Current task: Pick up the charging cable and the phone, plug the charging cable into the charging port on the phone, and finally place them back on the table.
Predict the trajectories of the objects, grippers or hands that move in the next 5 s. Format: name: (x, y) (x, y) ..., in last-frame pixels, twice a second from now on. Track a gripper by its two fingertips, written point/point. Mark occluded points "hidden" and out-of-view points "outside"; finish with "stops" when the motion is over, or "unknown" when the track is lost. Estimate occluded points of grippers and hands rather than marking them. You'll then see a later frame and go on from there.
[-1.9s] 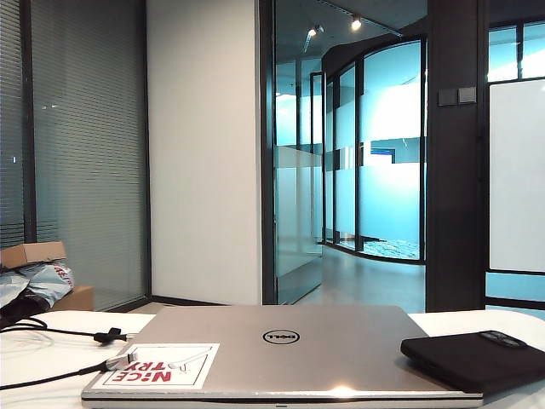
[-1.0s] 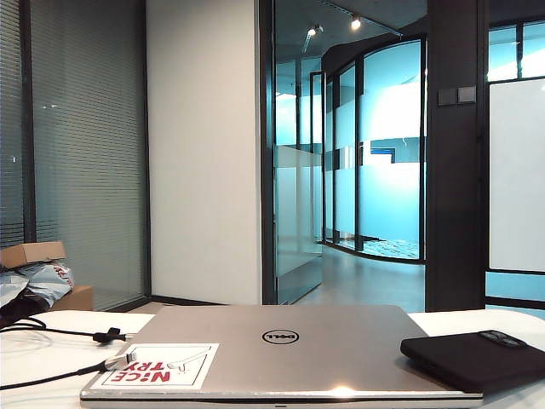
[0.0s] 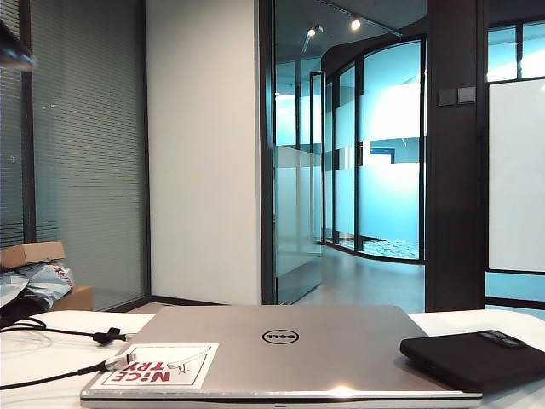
robot's left gripper: (24, 65)/(26, 64) (71, 116)/(72, 116) (72, 198)/(77, 200) (55, 256)/(66, 300) (63, 283)/(69, 333) (61, 317)/(64, 370) (68, 335)/(70, 391) (75, 339)/(79, 394) (76, 346)/(80, 402) (79, 346)/(84, 403) (79, 345)/(85, 401)

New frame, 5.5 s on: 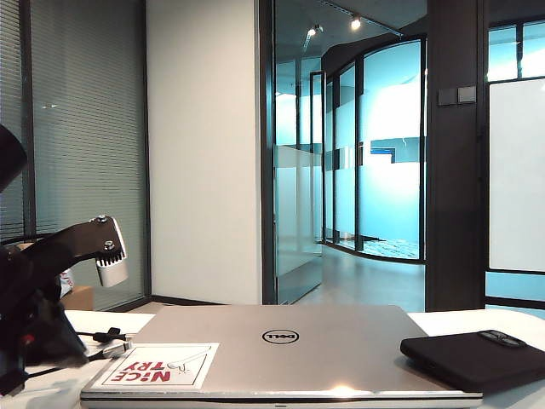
black charging cable: (75, 362) (75, 362) (74, 362) (73, 362) (73, 375) (68, 349) (74, 265) (112, 231) (125, 222) stops
robot's left gripper: (83, 362)/(85, 373) (89, 367)/(89, 368) (90, 344)/(96, 376) (104, 340)/(112, 371) (95, 383)/(97, 392) (97, 356)/(98, 358) (117, 244)/(119, 244) (234, 141)/(237, 139) (244, 142)/(247, 140) stops
robot's right gripper: outside outside outside outside outside outside outside outside (534, 50)/(536, 51) outside (519, 223)/outside

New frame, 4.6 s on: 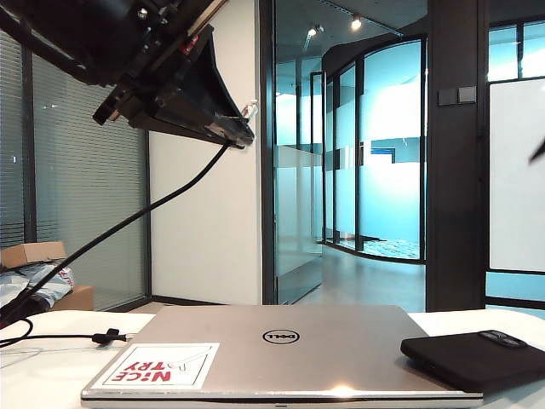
black charging cable: (125, 223) (125, 223) (125, 223) (125, 223) (125, 223) (125, 223) (125, 223) (125, 223) (121, 230) stops
black smartphone: (480, 360) (480, 360) (480, 360) (480, 360) (479, 359) (477, 358) (454, 333) (450, 326) (513, 308) (543, 311) hidden
robot's left gripper: (244, 142)/(247, 140) (244, 142)/(246, 141) (244, 142)/(246, 141) (244, 142)/(246, 141) (244, 142)/(247, 141) (244, 142)/(246, 141) (244, 143)/(247, 141) (244, 142)/(247, 141) (238, 154)/(241, 153) (233, 164)/(235, 163) (233, 164)/(236, 163)
robot's right gripper: (542, 160)/outside (512, 243)/outside (504, 288)/outside (487, 329)/outside (474, 331)/(529, 405) (472, 332)/(518, 401) (486, 349)/(494, 361) (479, 333)/(484, 341) (526, 260)/(534, 266) outside outside

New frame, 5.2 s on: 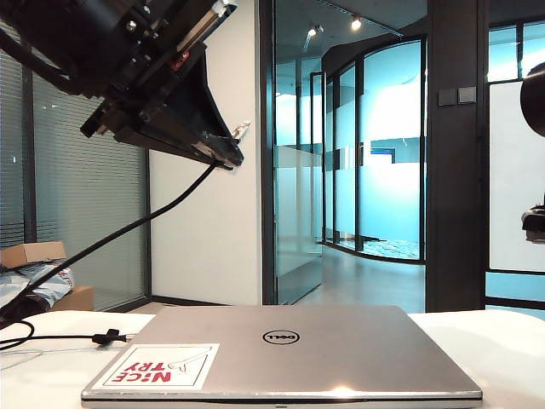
black charging cable: (119, 233) (119, 233) (123, 236) (133, 252) (142, 281) (149, 288) (155, 288) stops
black smartphone: hidden hidden hidden (476, 252) (368, 145) (340, 132) (320, 117) (331, 123) (342, 130) (340, 126) (334, 121)
robot's left gripper: (233, 164)/(236, 163) (233, 164)/(235, 163) (233, 165)/(235, 163) (274, 168)/(277, 166) (291, 209)/(295, 206) (315, 188)/(319, 185) (322, 181)/(326, 178) (326, 174)/(330, 170) stops
robot's right gripper: outside outside outside (456, 256)/(461, 258) (345, 145)/(347, 150) (305, 126)/(307, 131) (298, 119)/(299, 125) (302, 132)/(304, 138) (312, 142)/(314, 147) (310, 138)/(313, 144) (306, 127)/(307, 133)

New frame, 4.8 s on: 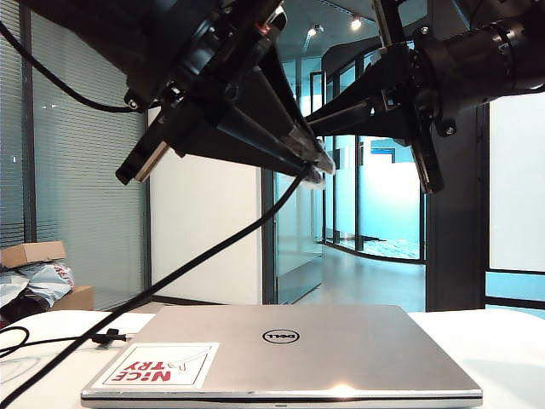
black charging cable: (158, 285) (158, 285) (157, 288) (157, 290) (189, 321) (240, 370) (160, 377) (49, 366) (40, 365) stops
black smartphone: (332, 118) (335, 123) (335, 125) (333, 124) (370, 150) (427, 186) (472, 237) (502, 284) (511, 321) (517, 354) (514, 360)
robot's left gripper: (326, 174)/(330, 170) (326, 174)/(330, 170) (326, 174)/(330, 171) (325, 177)/(329, 174) (306, 190)/(354, 149) (303, 110)/(305, 107) (208, 81)/(210, 79) (206, 78)/(207, 77) (209, 72)/(211, 71) (213, 67)/(215, 65) (209, 61)/(210, 59)
robot's right gripper: (305, 126)/(307, 132) (306, 128)/(308, 134) (308, 136)/(310, 142) (301, 133)/(303, 139) (309, 142)/(311, 147) (405, 194)/(408, 198) (505, 244)/(510, 247) (500, 296)/(505, 298) (512, 351)/(517, 353) (513, 346)/outside outside

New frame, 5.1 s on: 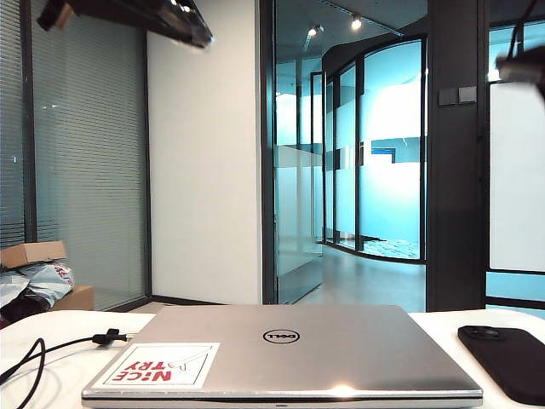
robot's left gripper: (198, 39)/(200, 37) (173, 40)/(174, 39) (166, 144)/(168, 143) (130, 60)/(131, 58) outside outside outside stops

